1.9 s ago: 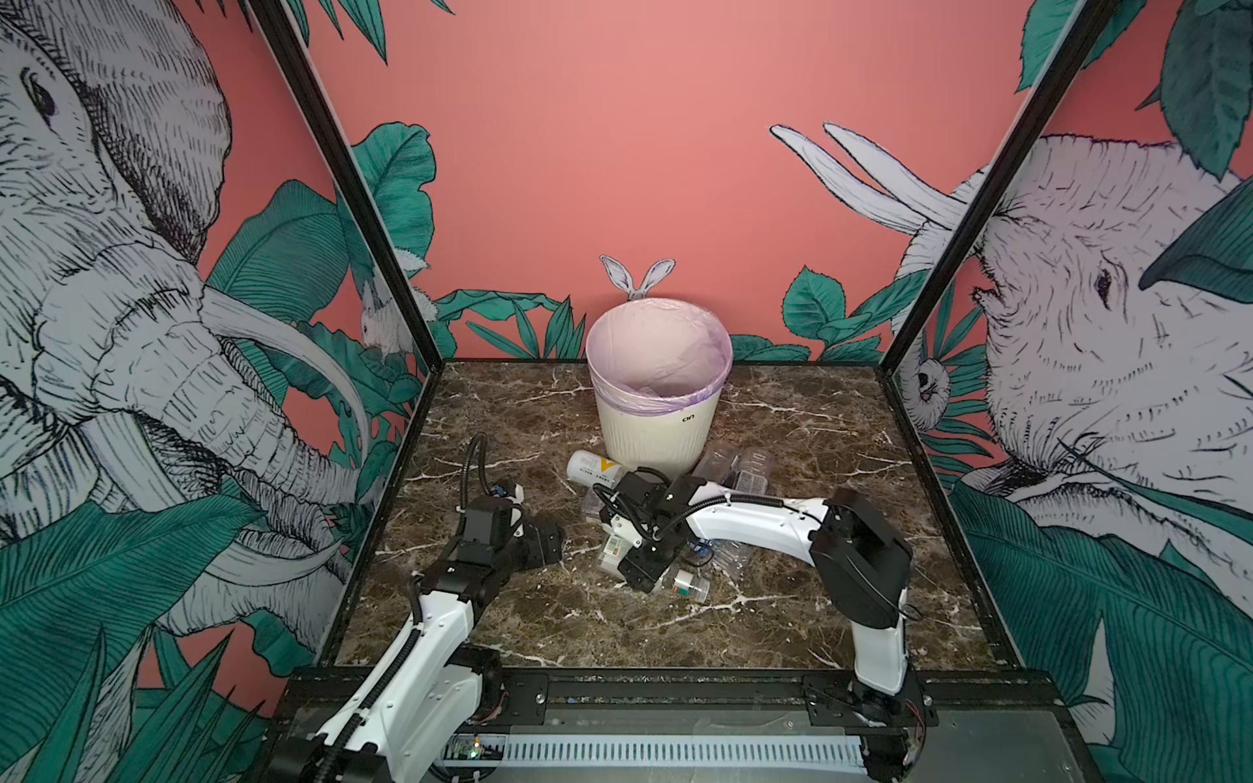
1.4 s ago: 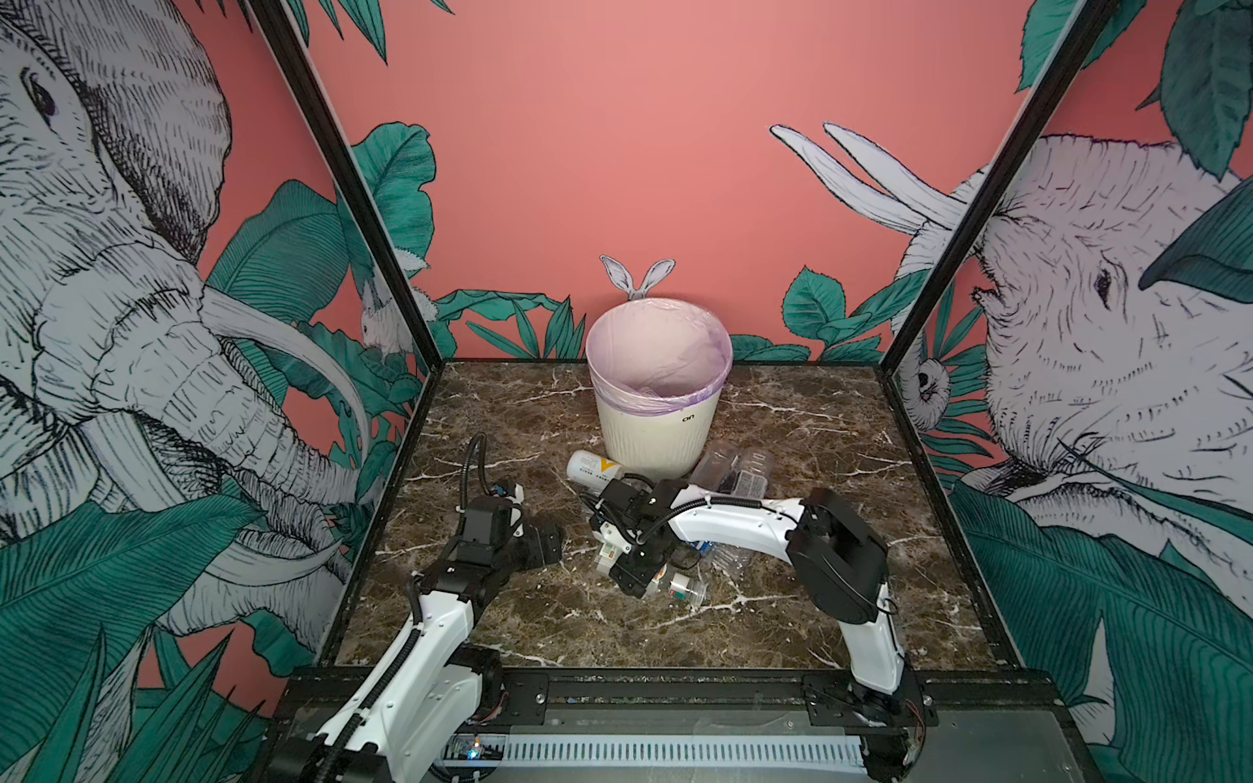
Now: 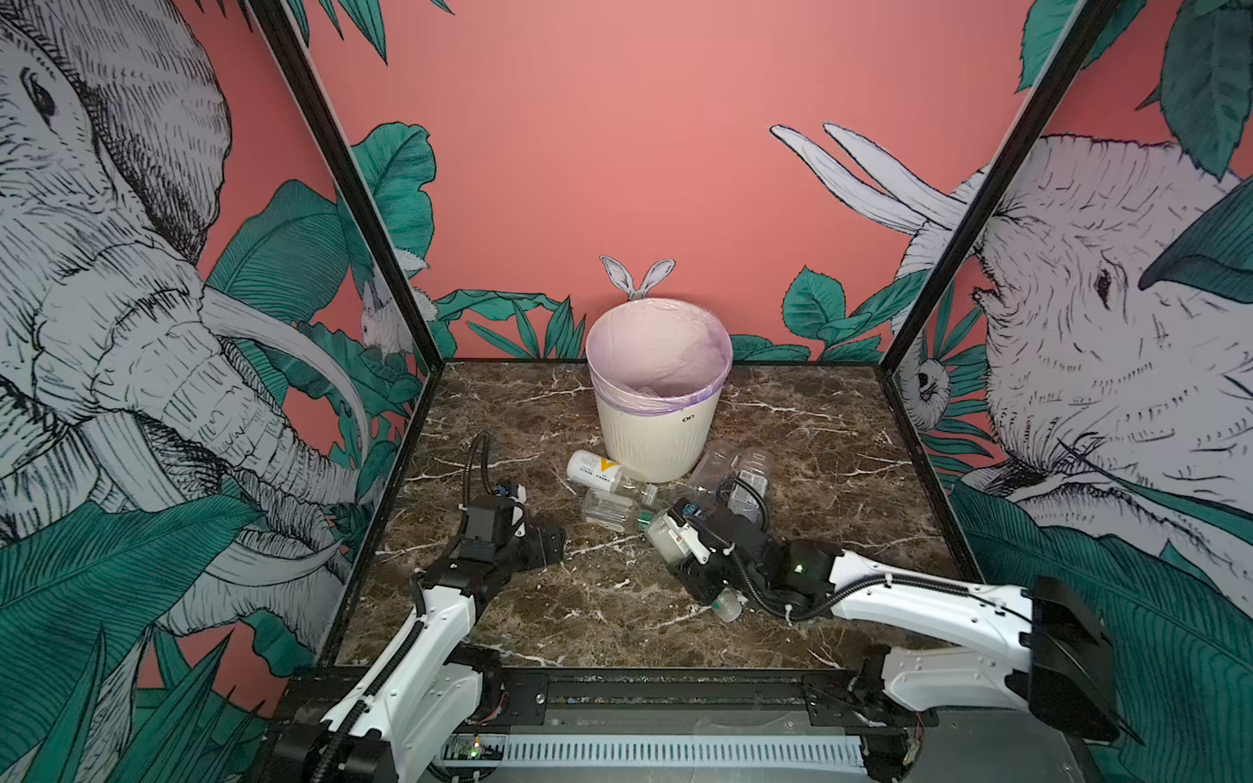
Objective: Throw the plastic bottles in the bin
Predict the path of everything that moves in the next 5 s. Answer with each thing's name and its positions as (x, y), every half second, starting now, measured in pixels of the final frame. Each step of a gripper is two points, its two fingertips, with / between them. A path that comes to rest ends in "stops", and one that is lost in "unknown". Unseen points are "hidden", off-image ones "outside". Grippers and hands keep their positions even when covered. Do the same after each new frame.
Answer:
bottle with white and red label: (691, 564) (679, 485) (667, 406) (661, 367) (666, 388) stops
robot's left gripper: (522, 544)/(563, 534) (523, 545)/(564, 535) (524, 544)/(565, 534) (524, 541)/(565, 532) (525, 540)/(565, 531) (528, 543)/(568, 535) (537, 543)/(577, 539) stops
robot's right gripper: (669, 569)/(689, 550) (705, 519)/(728, 505) (676, 304)/(711, 299) (665, 298)/(717, 290) (703, 359)/(754, 348) (726, 444)/(774, 434) (725, 504)/(766, 491) (708, 527)/(743, 512) (694, 537)/(726, 519) (694, 558)/(723, 538) (692, 563)/(721, 542)

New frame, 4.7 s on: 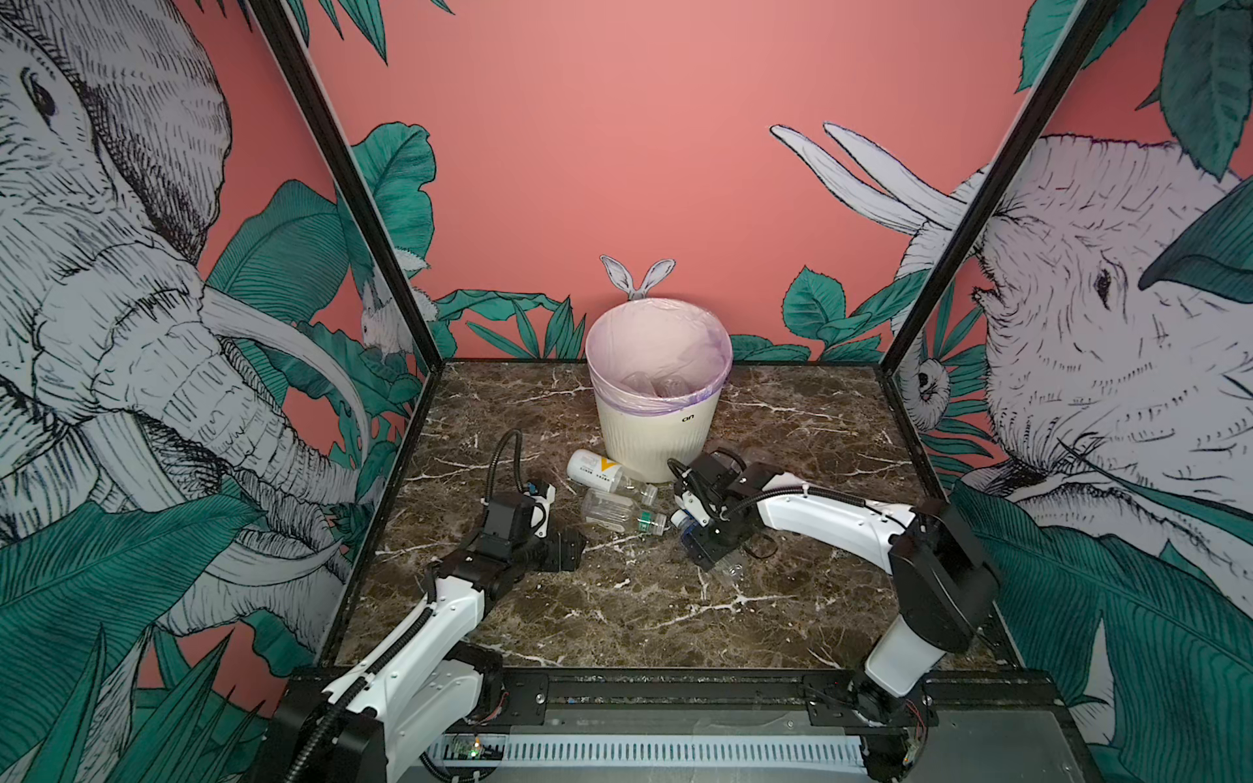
bottle with blue label: (711, 542) (711, 544) (711, 546) (711, 546) (717, 550) (740, 530) (753, 490) (710, 375) (652, 368) (639, 378) (635, 380)
robot's right gripper: (694, 561)/(722, 540) (691, 564)/(719, 543) (695, 569)/(722, 547) (699, 569)/(720, 552) (704, 569)/(724, 553) (718, 558)/(739, 546) (747, 520)/(770, 511) (700, 331)/(741, 322) (672, 313)/(724, 305) (736, 355)/(793, 349) (750, 436)/(803, 434)

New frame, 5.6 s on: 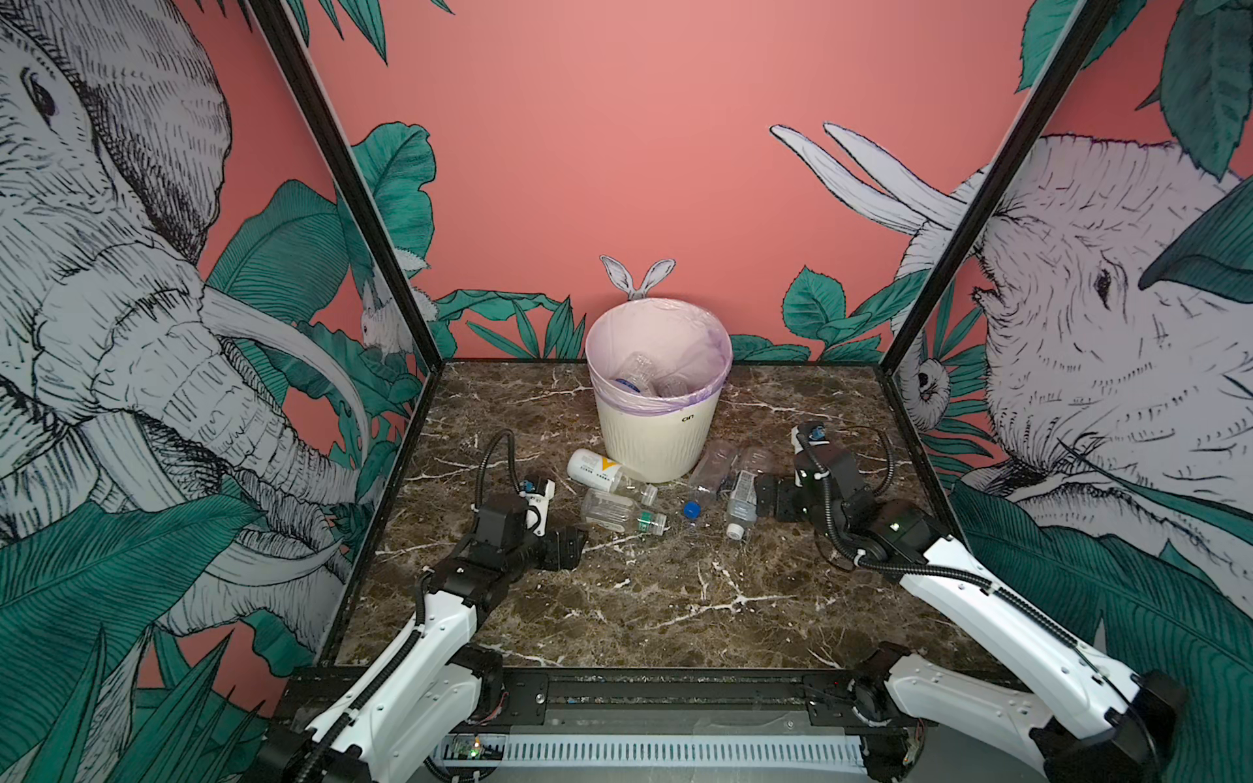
robot's right gripper: (756, 480)/(807, 481) (749, 493)/(799, 496) (744, 486)/(791, 494) (734, 471)/(779, 482) (730, 479)/(772, 491) (732, 488)/(769, 499) (731, 491)/(767, 502) (730, 486)/(764, 497) (734, 489)/(763, 497) (736, 490)/(762, 497) (744, 508)/(770, 513)

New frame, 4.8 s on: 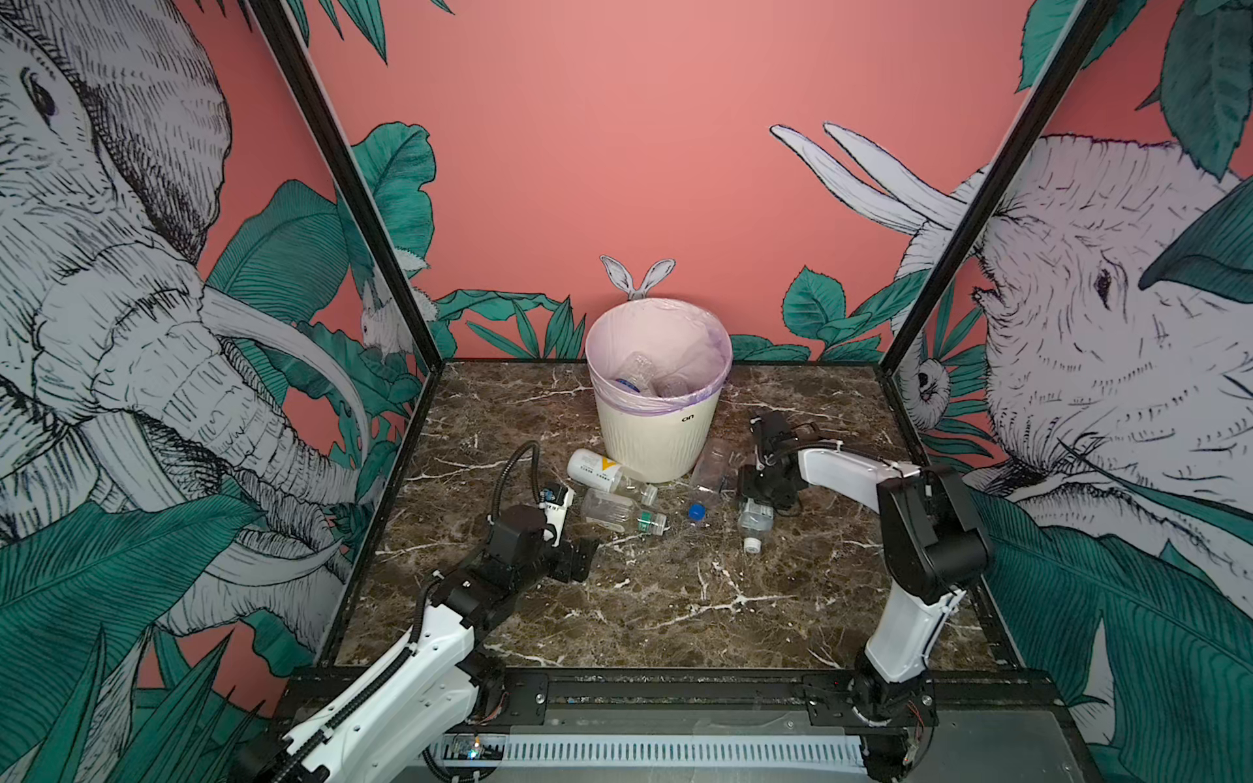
clear bottle with white cap: (758, 503) (766, 518) (775, 519) (758, 423) (676, 323) (663, 360) (662, 374) stops
robot's left gripper: (558, 529)/(598, 542) (558, 530)/(598, 542) (559, 530)/(599, 542) (559, 530)/(598, 542) (559, 530)/(598, 542) (559, 530)/(598, 542) (558, 532)/(598, 545) (568, 507)/(609, 519) (580, 508)/(619, 520) stops
robot's right gripper: (739, 496)/(764, 502) (749, 516)/(775, 519) (751, 515)/(777, 512) (756, 448)/(787, 441) (667, 264)/(721, 263) (716, 299)/(773, 296) (747, 404)/(801, 399) (783, 504)/(835, 504) (798, 532)/(849, 537) stops

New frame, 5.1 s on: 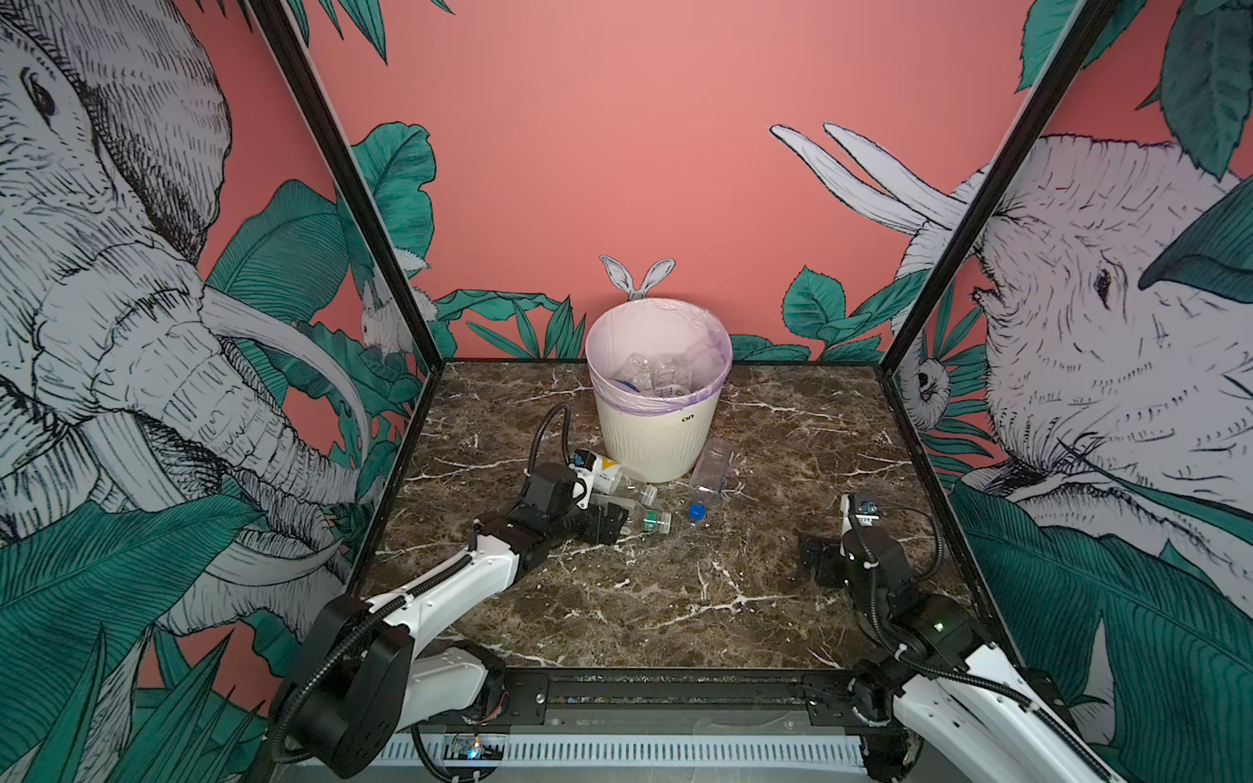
clear bottle with green neck label: (626, 515) (626, 516) (626, 517) (626, 515) (625, 515) (624, 515) (624, 515) (624, 518) (626, 520) (625, 524) (619, 540)
robot's left gripper: (589, 506)/(627, 514) (583, 509)/(622, 519) (590, 498)/(628, 511) (599, 487)/(636, 500) (594, 509)/(631, 521) (599, 514)/(635, 527) (607, 509)/(640, 526) (609, 522)/(639, 542) (616, 530)/(642, 549) (622, 530)/(642, 545) (622, 552)/(642, 568)

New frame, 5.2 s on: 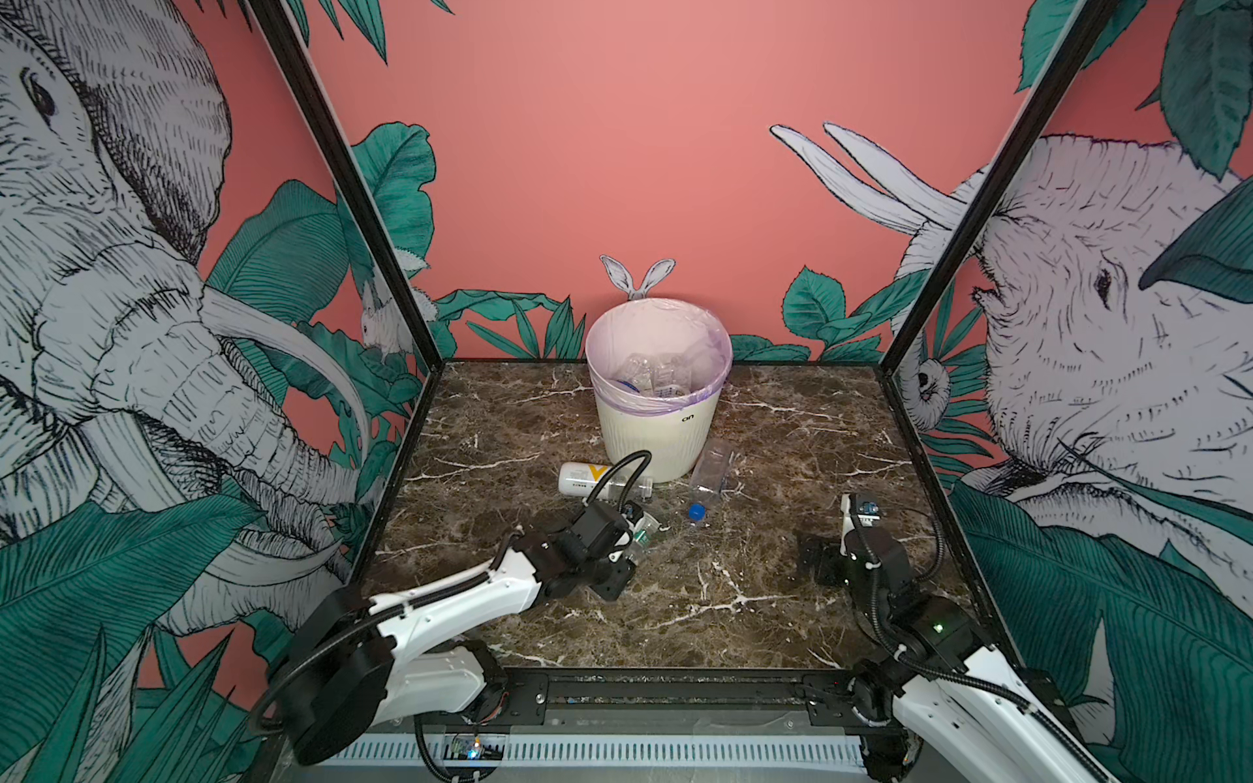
clear bottle with green neck label: (617, 548) (591, 476) (627, 383) (663, 369) (646, 376) stops
robot's left gripper: (611, 558)/(632, 574) (575, 520)/(601, 534) (629, 309)/(663, 323) (609, 293)/(663, 310) (556, 365)/(613, 382) (542, 464)/(593, 476) (547, 518)/(593, 528) stops
robot's right gripper: (800, 533)/(850, 539) (799, 534)/(850, 540) (800, 534)/(851, 540) (802, 534)/(852, 541) (782, 527)/(831, 531) (747, 494)/(793, 501) (717, 469)/(760, 479) (697, 467)/(739, 477) (696, 467)/(737, 477) (712, 474)/(750, 482) (715, 477)/(752, 483)

